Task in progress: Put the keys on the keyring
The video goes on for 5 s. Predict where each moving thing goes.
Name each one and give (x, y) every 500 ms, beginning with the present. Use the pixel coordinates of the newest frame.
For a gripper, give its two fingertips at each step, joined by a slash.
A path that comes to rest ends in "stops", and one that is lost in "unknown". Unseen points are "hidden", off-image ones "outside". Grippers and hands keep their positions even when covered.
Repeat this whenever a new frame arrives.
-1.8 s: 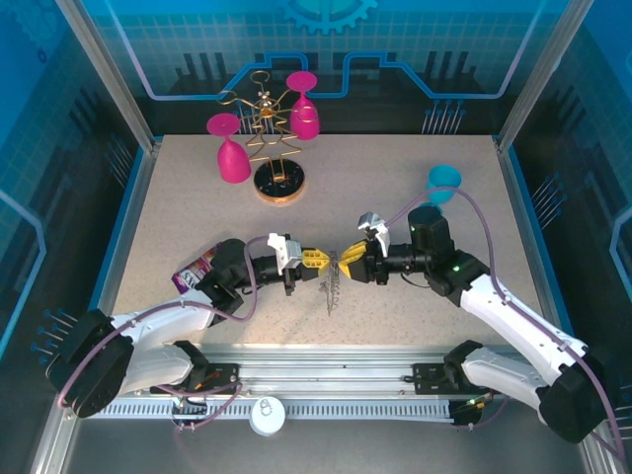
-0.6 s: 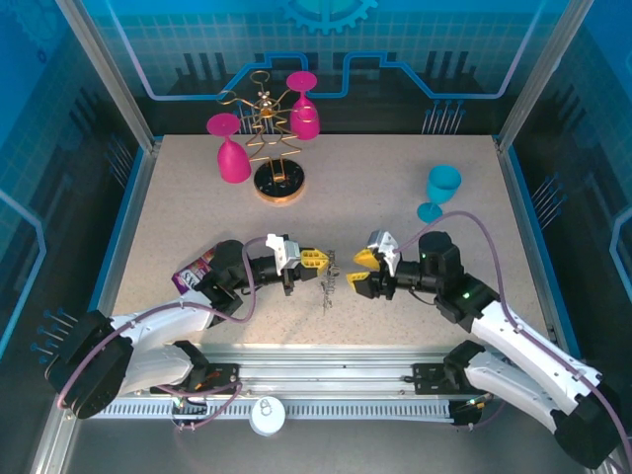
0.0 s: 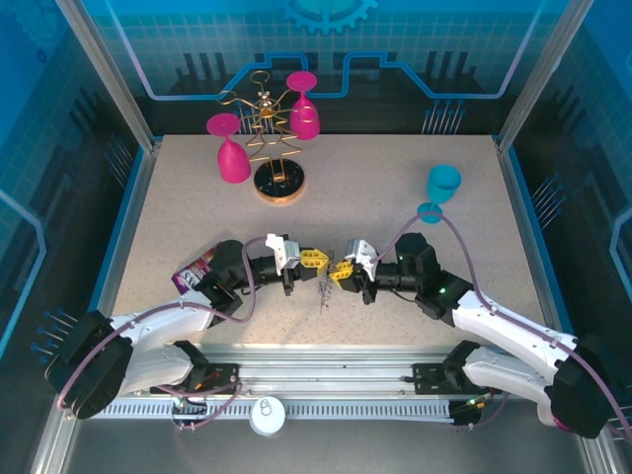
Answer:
key with blue tag: (322, 286) (319, 286) (321, 292) (319, 290) (317, 292) (327, 298) (325, 302) (323, 301) (321, 299) stops
robot's left gripper: (328, 259)/(328, 260) (328, 259)/(328, 260) (329, 261)/(329, 261) (329, 263)/(329, 263) (330, 263)/(330, 265) (333, 270)/(333, 271) (330, 274)/(330, 275) (331, 267)/(331, 267) stops
robot's right gripper: (332, 275)/(332, 274) (328, 278)/(329, 276) (341, 271)/(343, 260) (332, 268)/(333, 262) (334, 267)/(334, 267) (338, 273)/(338, 273) (345, 278)/(348, 266) (338, 275)/(338, 271) (333, 278)/(334, 270) (343, 280)/(346, 266) (335, 275)/(336, 267)

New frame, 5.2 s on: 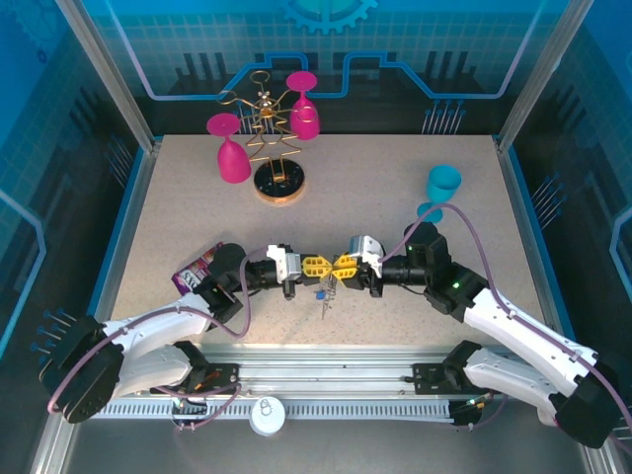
robot's right gripper: (334, 273)/(335, 267) (336, 271)/(336, 270) (334, 274)/(334, 273) (339, 284)/(343, 267) (334, 277)/(337, 265) (337, 267)/(337, 266) (336, 273)/(336, 272) (347, 268)/(351, 257) (332, 272)/(334, 263) (333, 267)/(333, 266) (331, 273)/(331, 273)

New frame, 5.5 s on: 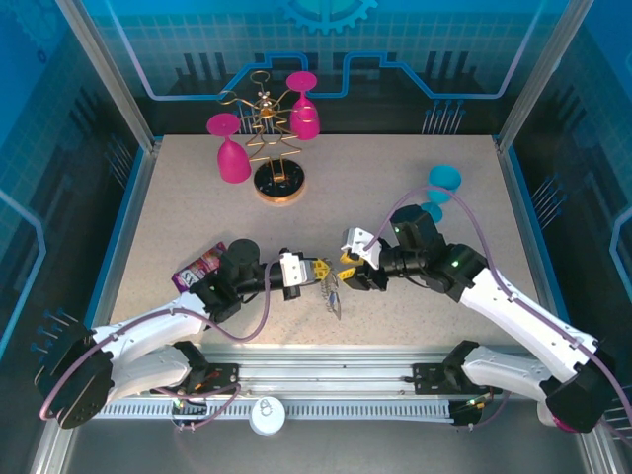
robot's right gripper: (340, 275)/(342, 262) (339, 267)/(339, 267) (335, 269)/(337, 264) (345, 273)/(348, 260) (336, 276)/(337, 267) (334, 270)/(334, 269) (335, 274)/(335, 274) (343, 275)/(346, 262) (338, 273)/(339, 268) (336, 276)/(337, 272) (339, 275)/(339, 274)

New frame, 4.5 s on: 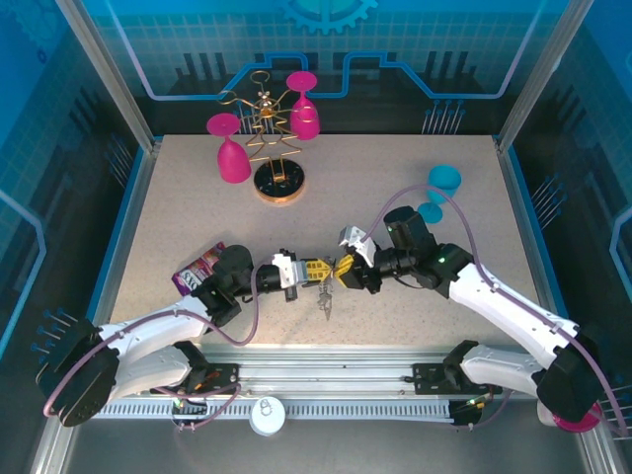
metal keyring plate with small rings: (327, 287) (336, 287) (320, 294) (341, 296) (330, 289) (324, 288) (310, 297) (340, 292) (320, 295) (318, 281) (282, 293)
key with blue tag: (323, 299) (336, 298) (320, 303) (334, 305) (327, 301) (321, 297) (325, 297) (333, 304) (322, 297) (319, 293) (294, 291)
key with black tag: (333, 275) (337, 275) (333, 275) (341, 279) (334, 280) (333, 276) (335, 277) (341, 273) (340, 271) (320, 271) (289, 268)
robot's left gripper: (331, 270)/(331, 270) (331, 269)/(331, 269) (332, 274)/(333, 274) (333, 278)/(333, 278) (332, 272)/(332, 272) (332, 269)/(333, 269) (332, 275)/(332, 275) (333, 273)/(333, 273) (333, 262)/(334, 281) (263, 193)/(296, 222) (209, 200)/(250, 203)
robot's right gripper: (336, 276)/(337, 272) (339, 275)/(339, 274) (329, 279)/(329, 278) (348, 278)/(350, 269) (338, 296)/(340, 279) (334, 278)/(334, 277) (326, 283)/(326, 283) (344, 273)/(344, 272) (349, 271)/(349, 271) (321, 272)/(321, 271) (291, 268)/(291, 267)

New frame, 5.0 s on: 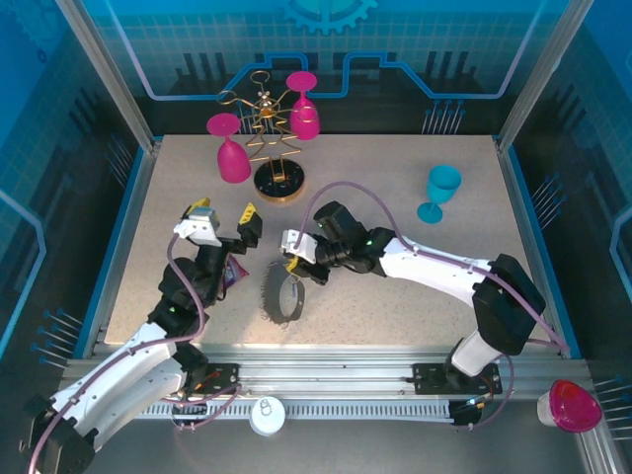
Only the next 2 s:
metal keyring plate with small rings: (282, 293) (305, 304) (310, 302) stops
key with blue tag: (294, 291) (322, 305) stops
key with black tag: (289, 268) hidden hidden (358, 285) (358, 285)
robot's left gripper: (209, 200)/(250, 203) (212, 211)/(251, 212) (204, 217)/(244, 218) (191, 239)/(228, 236) (207, 227)/(241, 228)
robot's right gripper: (290, 268)/(290, 267) (346, 284)/(346, 281) (372, 284)/(374, 270) (405, 237)/(426, 229) (403, 231)/(426, 224)

